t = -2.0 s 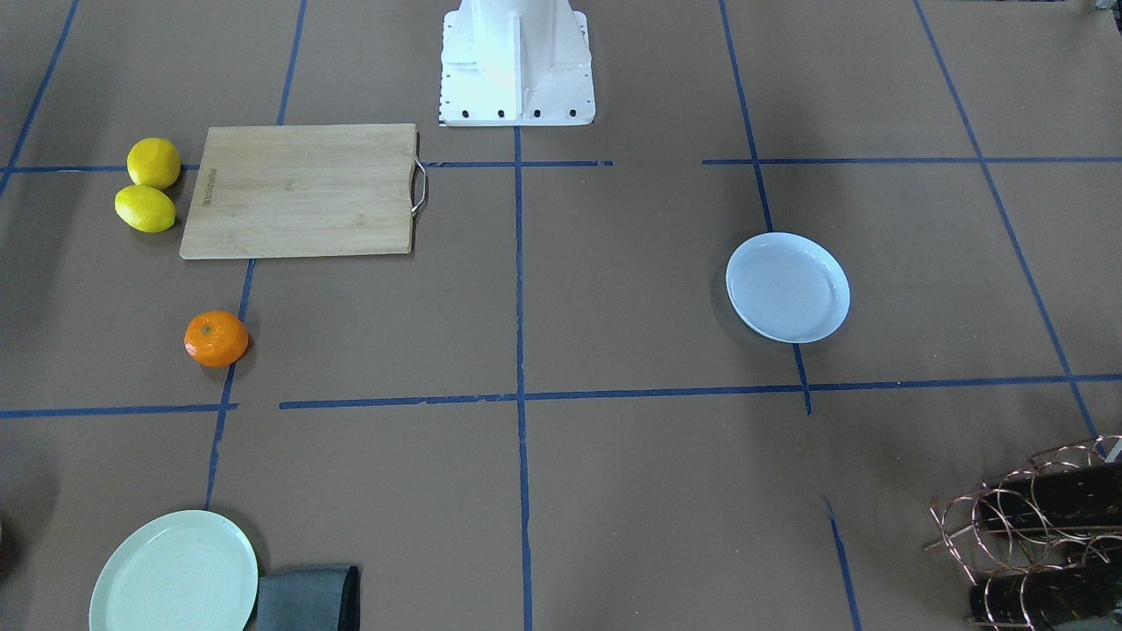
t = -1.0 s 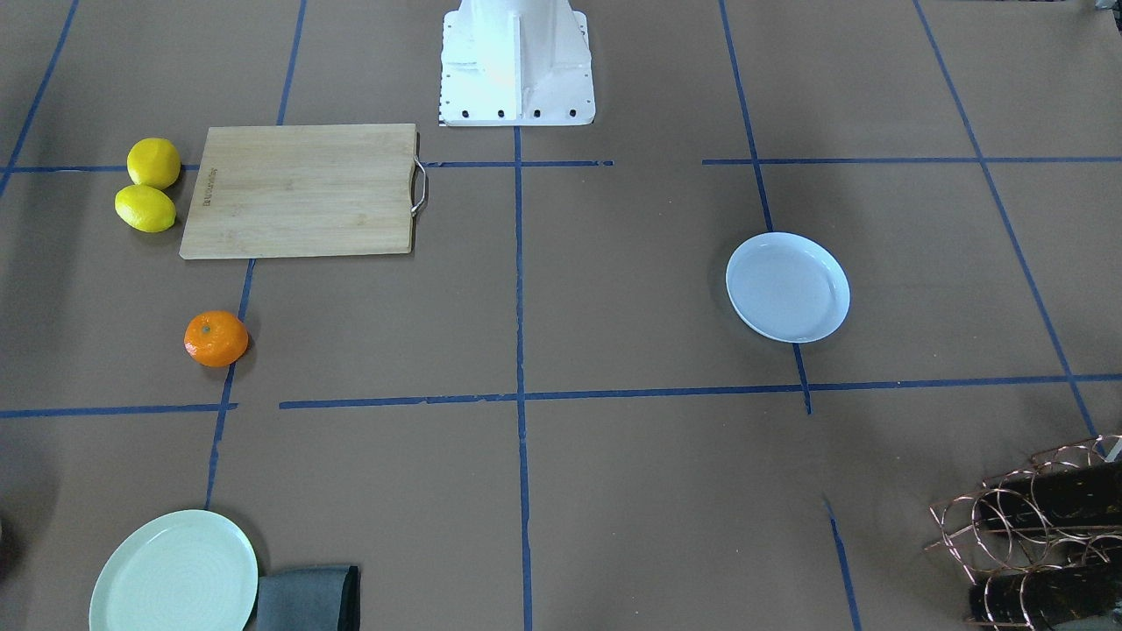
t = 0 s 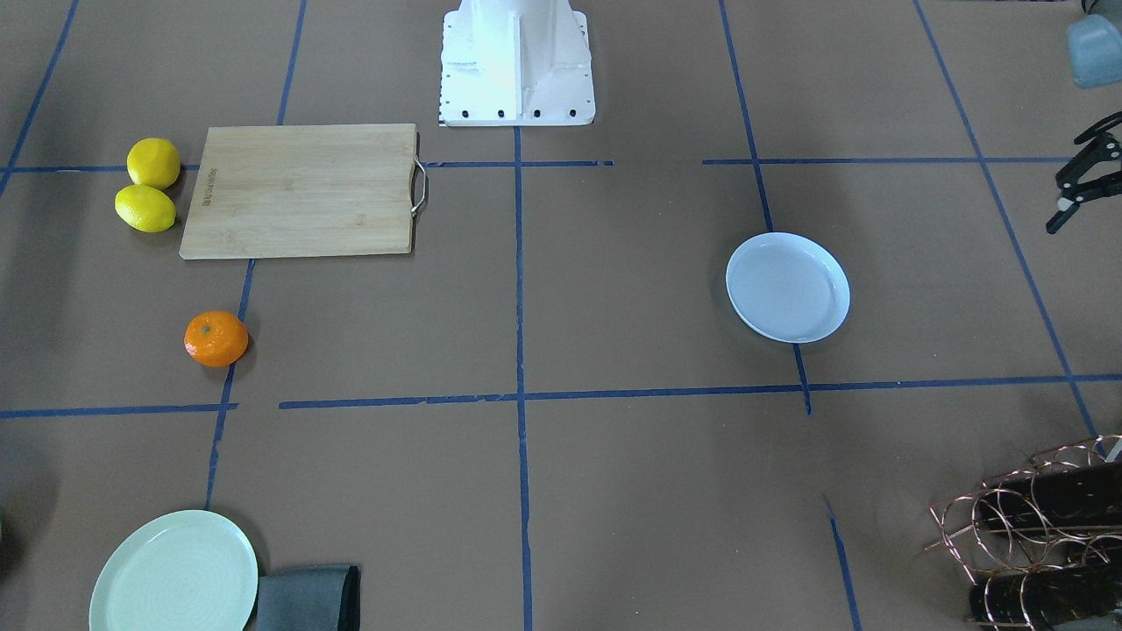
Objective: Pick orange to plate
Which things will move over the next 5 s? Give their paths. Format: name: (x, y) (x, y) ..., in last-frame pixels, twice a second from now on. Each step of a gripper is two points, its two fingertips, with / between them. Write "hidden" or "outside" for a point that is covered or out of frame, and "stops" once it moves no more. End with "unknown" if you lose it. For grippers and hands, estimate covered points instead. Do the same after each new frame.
light blue plate: (787, 287) (787, 287) (787, 287) (787, 287) (775, 287) (671, 328) (597, 342) (542, 339) (521, 338) stops
robot's left gripper: outside/(1052, 233) (977, 289)/(916, 273) (889, 302)/(852, 297) (853, 299)/(832, 296) (832, 296)/(831, 296) (746, 323)/(745, 322) (621, 352)/(620, 351) (583, 338)/(581, 338) (613, 339)/(580, 336) (805, 334)/(735, 318) outside/(1058, 302)

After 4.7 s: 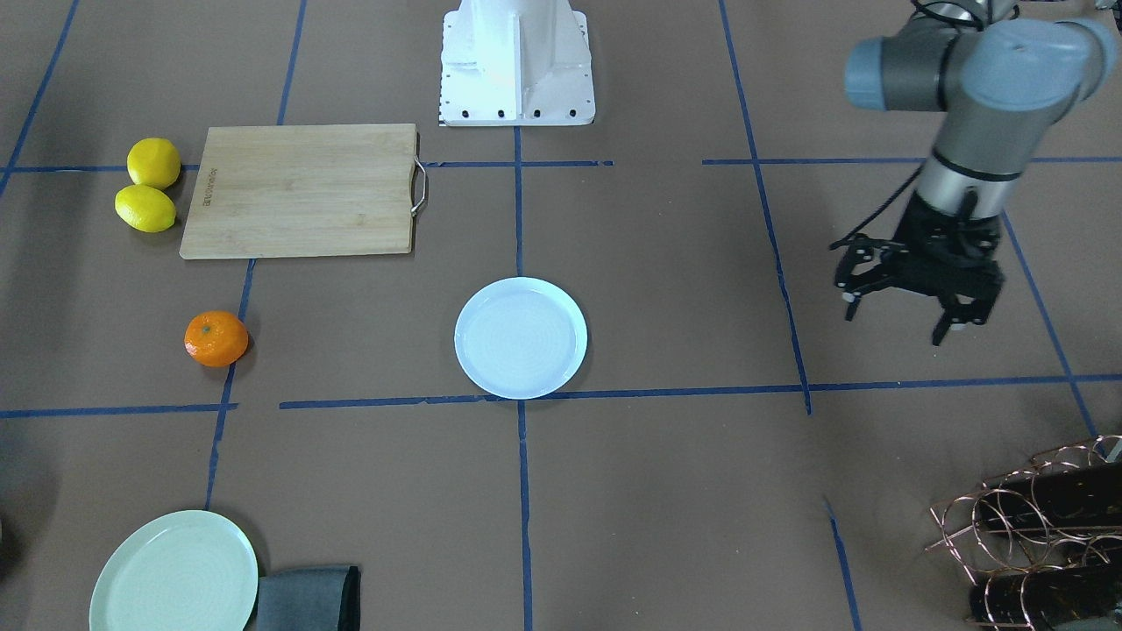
orange: (216, 338) (216, 338) (216, 338) (216, 338) (216, 338) (216, 338) (216, 338) (216, 338) (216, 338) (238, 339) (285, 339)
robot's left gripper: (925, 341)/(847, 318) outside outside outside outside stops
robot's right gripper: outside outside outside (52, 276)/outside (179, 299)/(103, 318) (224, 307)/(151, 323) (237, 316)/(166, 331) (241, 318)/(171, 332) (249, 332)/(180, 346) (251, 336)/(183, 349) (266, 338)/(211, 350)

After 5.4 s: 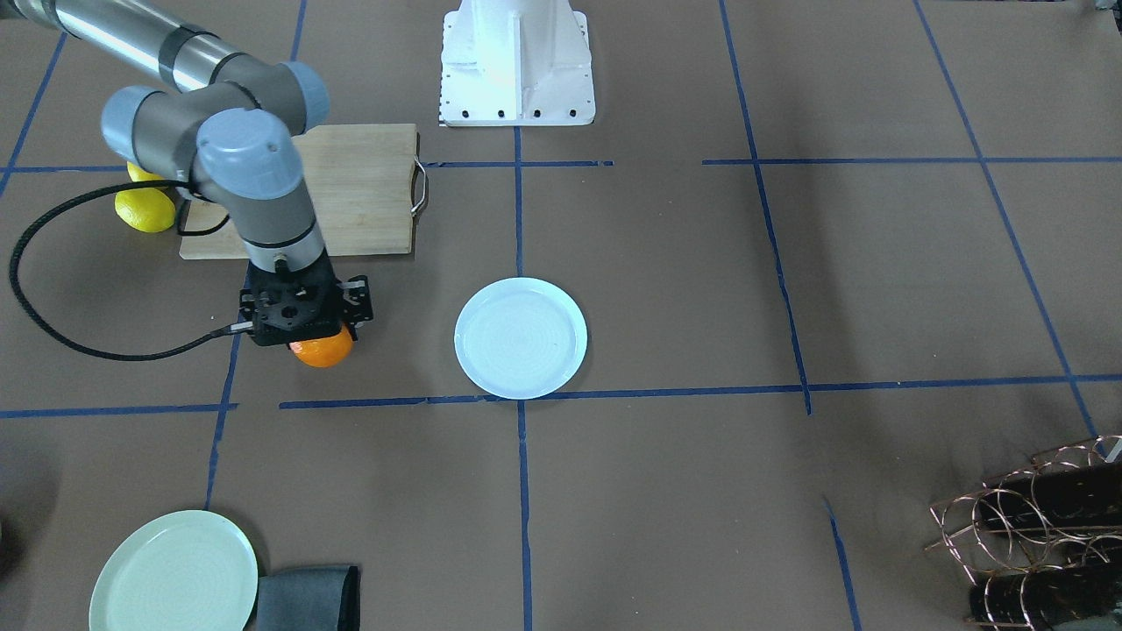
orange: (321, 340) (407, 333) (492, 326) (515, 326) stops
robot's right gripper: (351, 338)/(295, 346) (503, 335)/(450, 333) (539, 327)/(490, 322) (535, 332)/(487, 325) (545, 335)/(488, 328) (545, 347)/(481, 342) (428, 381)/(350, 391) (144, 371)/(44, 402) outside outside outside

